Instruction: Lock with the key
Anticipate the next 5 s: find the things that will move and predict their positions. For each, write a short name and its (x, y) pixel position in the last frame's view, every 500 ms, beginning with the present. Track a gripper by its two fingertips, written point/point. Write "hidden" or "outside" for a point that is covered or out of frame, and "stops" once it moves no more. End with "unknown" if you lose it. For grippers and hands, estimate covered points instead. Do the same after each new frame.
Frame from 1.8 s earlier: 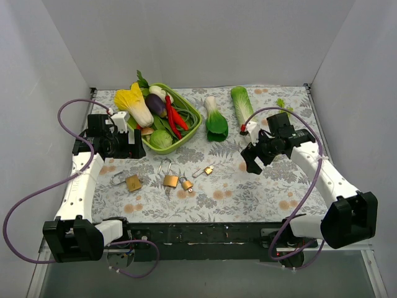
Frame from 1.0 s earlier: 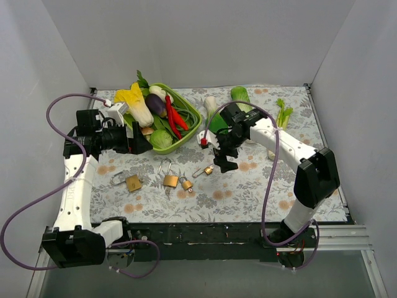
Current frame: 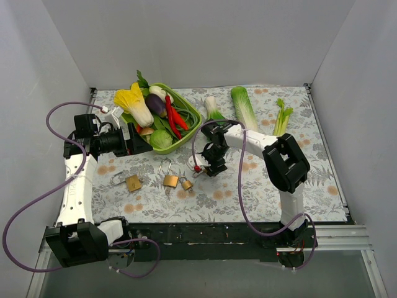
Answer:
small long-shackle brass padlock: (205, 171) (205, 171) (205, 171) (206, 170) (205, 172) (205, 175) (205, 177) (206, 177) (210, 161) (212, 158) (211, 157)
small silver key: hidden hidden hidden hidden hidden hidden hidden (216, 179) (221, 163) hidden hidden
robot's left gripper: (138, 150)/(152, 147) (138, 151)/(152, 148) (139, 152)/(153, 150) (139, 144)/(153, 151) (171, 163)/(174, 181) (194, 168)/(195, 181) (198, 175)/(198, 179) (198, 177)/(198, 179) (203, 164)/(203, 165) (206, 161)/(206, 162) (205, 160)/(205, 160)
robot's right gripper: (213, 176)/(205, 167) (213, 176)/(205, 168) (211, 175)/(208, 170) (212, 172)/(210, 167) (212, 176)/(211, 172) (212, 179)/(211, 175) (212, 182)/(210, 178) (221, 172)/(217, 158) (226, 170)/(223, 149) (217, 168)/(214, 154) (213, 161)/(213, 160)

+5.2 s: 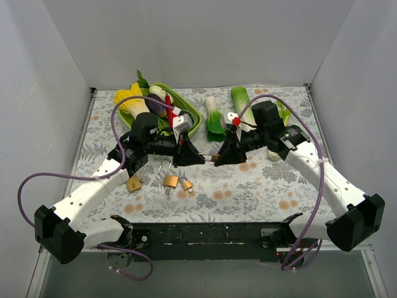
small silver key: hidden hidden hidden (217, 161) (217, 164) (217, 165) (222, 165) (269, 163) (298, 174) (298, 177) (293, 175)
robot's right gripper: (213, 162)/(213, 161) (212, 166)/(212, 165) (211, 167)/(211, 165) (223, 164)/(222, 154) (218, 167)/(216, 160) (216, 165)/(215, 163) (218, 166)/(218, 166) (266, 160)/(266, 160) (303, 178)/(303, 178) (300, 175)/(300, 175) (294, 173)/(297, 173)

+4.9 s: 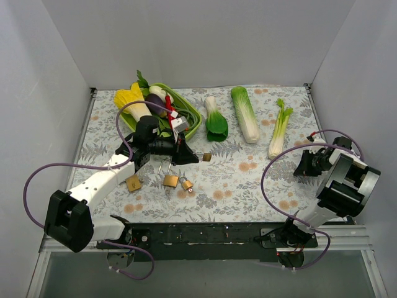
small long-shackle brass padlock: (203, 156) (203, 159) (211, 166) (213, 167) (214, 167) (217, 166) (228, 163) hidden (286, 172) (283, 174) (282, 174)
robot's left gripper: (199, 159)/(199, 160) (198, 161)/(199, 162) (207, 169)/(207, 169) (209, 170)/(210, 169) (211, 171)/(211, 171) (212, 170)/(212, 170) (206, 168)/(213, 167) (189, 150)/(200, 157) (186, 148)/(198, 157) stops
robot's right gripper: (295, 173)/(297, 173) (294, 170)/(305, 171) (252, 153)/(260, 137) (222, 172)/(223, 152) (217, 177)/(217, 159) (216, 174)/(217, 161) (221, 168)/(222, 164) (269, 167)/(274, 166) (283, 175)/(288, 175) (280, 180)/(285, 180) (280, 177)/(285, 178)

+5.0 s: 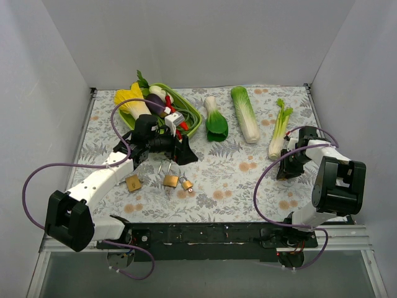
short-shackle brass padlock: (186, 183) (186, 183) (186, 183) (186, 183) (186, 183) (186, 183) (186, 183) (186, 184) (187, 185) (196, 169) (209, 161)
robot's left gripper: (185, 149)/(198, 158) (184, 149)/(197, 158) (175, 145)/(190, 153) (175, 152)/(177, 173) (184, 165)/(175, 182) (192, 174)/(182, 188) (192, 179)/(182, 191) (189, 184)/(182, 192) (190, 186)/(185, 192) (199, 170)/(195, 177) (214, 155)/(211, 163)
robot's right gripper: (280, 177)/(285, 178) (277, 173)/(292, 175) (280, 140)/(299, 134) (267, 143)/(278, 133) (263, 148)/(272, 143) (262, 151)/(270, 147) (261, 151)/(270, 148) (261, 151)/(270, 149) (261, 152)/(270, 149) (259, 149)/(267, 147) (228, 153)/(234, 153)

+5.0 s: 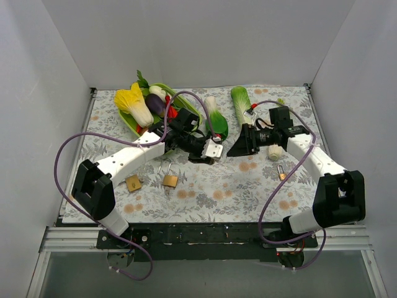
short-shackle brass padlock: (210, 160) hidden hidden (221, 145) (219, 147) (217, 151) (217, 154) (217, 161) (221, 155) stops
robot's left gripper: (214, 155)/(212, 163) (220, 154)/(218, 162) (221, 150)/(219, 163) (195, 129)/(198, 147) (207, 148)/(207, 168) (210, 145)/(210, 155) (213, 150)/(213, 154) (212, 155)/(212, 157) (217, 151)/(217, 153) (220, 156)/(220, 157) (218, 150)/(219, 163)
robot's right gripper: (227, 153)/(232, 154) (217, 155)/(220, 157) (216, 158)/(217, 158) (224, 148)/(224, 147) (221, 149)/(221, 149) (220, 155)/(220, 155) (219, 154)/(219, 154) (221, 149)/(220, 149) (236, 149)/(238, 136) (228, 164)/(228, 150) (223, 157)/(223, 156)

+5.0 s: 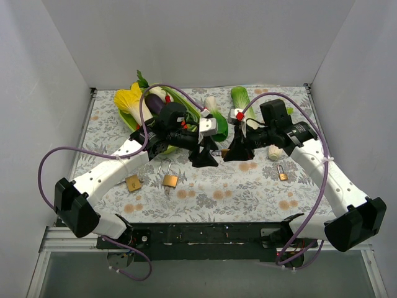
short-shackle brass padlock: (222, 153) (222, 152) (221, 151) (219, 152) (216, 154) (216, 153) (215, 153) (214, 155) (216, 156) stops
robot's left gripper: (218, 150)/(218, 163) (211, 150)/(212, 158) (214, 153)/(214, 155) (213, 155)/(213, 156) (210, 157)/(211, 158) (212, 155)/(212, 157) (212, 156)/(212, 157) (212, 158)/(212, 159) (215, 159)/(215, 160) stops
robot's right gripper: (223, 157)/(223, 156) (223, 157)/(223, 155) (221, 155)/(221, 153) (218, 156)/(218, 155) (216, 158)/(216, 157) (216, 156)/(216, 154) (214, 157)/(215, 156) (213, 159)/(213, 157) (211, 166)/(212, 156) (226, 158)/(227, 148) (229, 158)/(229, 154)

